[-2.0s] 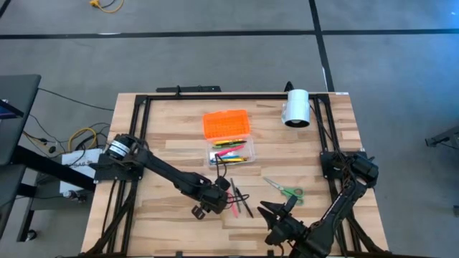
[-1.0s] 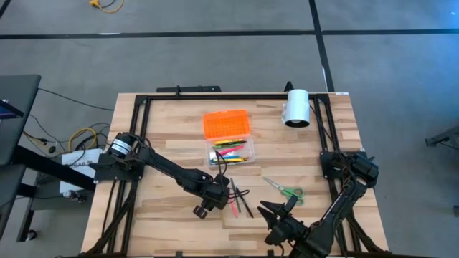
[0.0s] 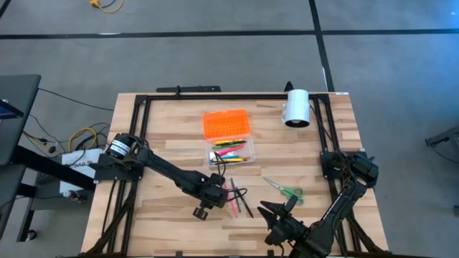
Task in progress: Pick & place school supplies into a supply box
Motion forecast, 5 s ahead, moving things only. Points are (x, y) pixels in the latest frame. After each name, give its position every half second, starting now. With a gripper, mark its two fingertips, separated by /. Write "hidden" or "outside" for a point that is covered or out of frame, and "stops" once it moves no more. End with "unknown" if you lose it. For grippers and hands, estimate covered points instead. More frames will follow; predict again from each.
tan wooden pencil: hidden (214, 199) (211, 200) (209, 201) (208, 201) (204, 202) (201, 203) (197, 204) (199, 199) (204, 191) (216, 174)
robot's left gripper: (212, 201)/(211, 203) (207, 205)/(206, 205) (200, 207)/(200, 207) (201, 206)/(200, 207) (201, 205)/(201, 206) (201, 206)/(200, 206) (201, 205)/(201, 205) (195, 202)/(195, 203) (199, 197)/(199, 198) (205, 183)/(205, 184) (220, 168)/(220, 169)

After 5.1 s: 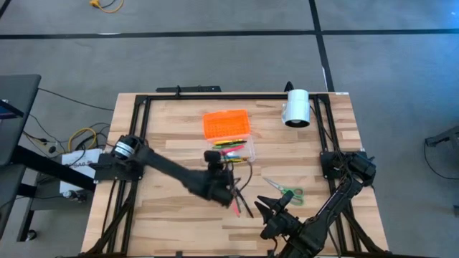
tan wooden pencil: (219, 169) (227, 151) hidden hidden hidden hidden (234, 153) stops
robot's left gripper: (223, 164)/(223, 165) (230, 149)/(230, 149) (232, 150)/(232, 151) (232, 150)/(232, 151) (231, 146)/(232, 150) (226, 152)/(226, 159) (212, 178)/(211, 184) (195, 211)/(196, 217) (186, 214)/(189, 219) (195, 199)/(199, 204) (205, 213)/(207, 218)
robot's right gripper: (255, 201)/(257, 196) (256, 201)/(258, 196) (256, 201)/(258, 196) (256, 201)/(258, 196) (256, 201)/(258, 196) (257, 201)/(259, 196) (257, 199)/(259, 194) (256, 197)/(258, 191) (262, 203)/(264, 198) (264, 199)/(266, 194) (247, 214)/(249, 208)

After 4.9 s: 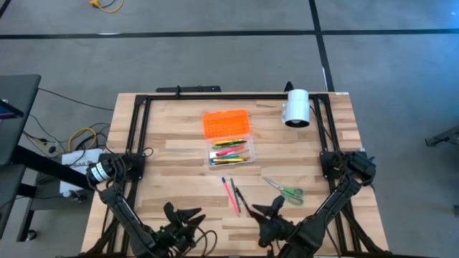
robot's left gripper: (202, 209)/(205, 214) (223, 256)/outside (230, 257)/outside (230, 242)/(225, 247) (205, 201)/(203, 209) (189, 190)/(188, 198) (188, 196)/(187, 204) stops
robot's right gripper: (251, 210)/(252, 205) (243, 222)/(244, 217) outside (249, 240)/(247, 235) (265, 213)/(264, 206) (266, 196)/(267, 190) (273, 200)/(275, 195) (287, 198)/(289, 194) (293, 200)/(295, 196) stops

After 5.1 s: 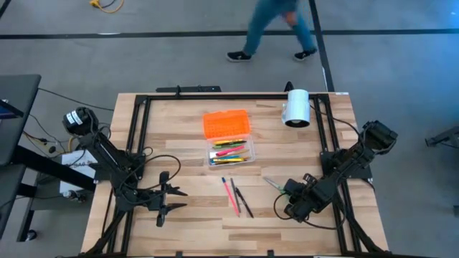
green-handled scissors: (285, 191) (288, 187) (288, 187) (288, 188) (288, 188) (285, 189) (274, 191) (267, 191) (265, 192) (263, 192) (260, 192)
robot's right gripper: (293, 198)/(295, 194) (296, 196)/(298, 192) (296, 195)/(299, 191) (297, 199)/(299, 195) (296, 199)/(298, 196) (294, 198)/(295, 195) (284, 198)/(286, 194) (277, 196)/(278, 193) (277, 198)/(277, 195) (274, 200)/(274, 196) (272, 201)/(272, 198)

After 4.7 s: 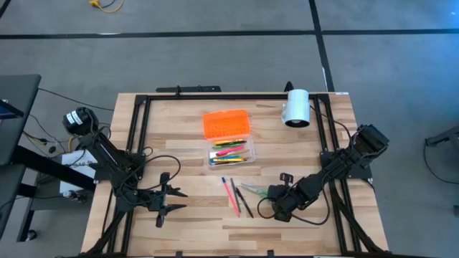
green-handled scissors: (263, 192) (259, 192) (255, 192) (250, 186) (237, 157) (231, 145) (230, 144) (231, 146) stops
robot's left gripper: (188, 198)/(187, 205) (188, 198)/(187, 205) (188, 198)/(187, 206) (188, 198)/(187, 206) (188, 198)/(187, 205) (188, 198)/(187, 206) (188, 198)/(187, 206) (188, 199)/(187, 206) (188, 199)/(187, 206) (191, 200)/(190, 207) (224, 204)/(222, 210)
robot's right gripper: (274, 200)/(274, 196) (271, 201)/(272, 198) (269, 203)/(269, 200) (260, 189)/(260, 186) (244, 162)/(245, 159) (238, 150)/(239, 147) (242, 150)/(243, 147) (243, 150)/(244, 146) (240, 153)/(241, 146) (239, 173)/(240, 166) (247, 188)/(249, 182)

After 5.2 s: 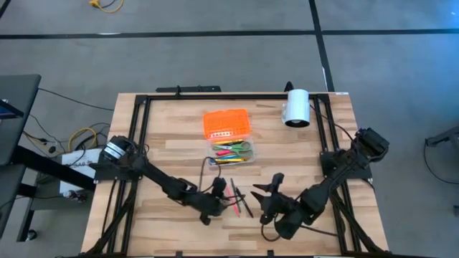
pink pen with blue cap: (230, 197) (231, 197) (232, 197) (231, 197) (229, 198) (227, 199) (224, 202) (218, 204) (210, 205) (206, 204) (206, 204)
robot's left gripper: (230, 201)/(228, 207) (233, 196)/(230, 202) (233, 192)/(229, 198) (233, 192)/(230, 197) (227, 194)/(225, 200) (223, 199)/(222, 202) (218, 203)/(217, 205) (212, 204)/(212, 207) (205, 204)/(205, 207) stops

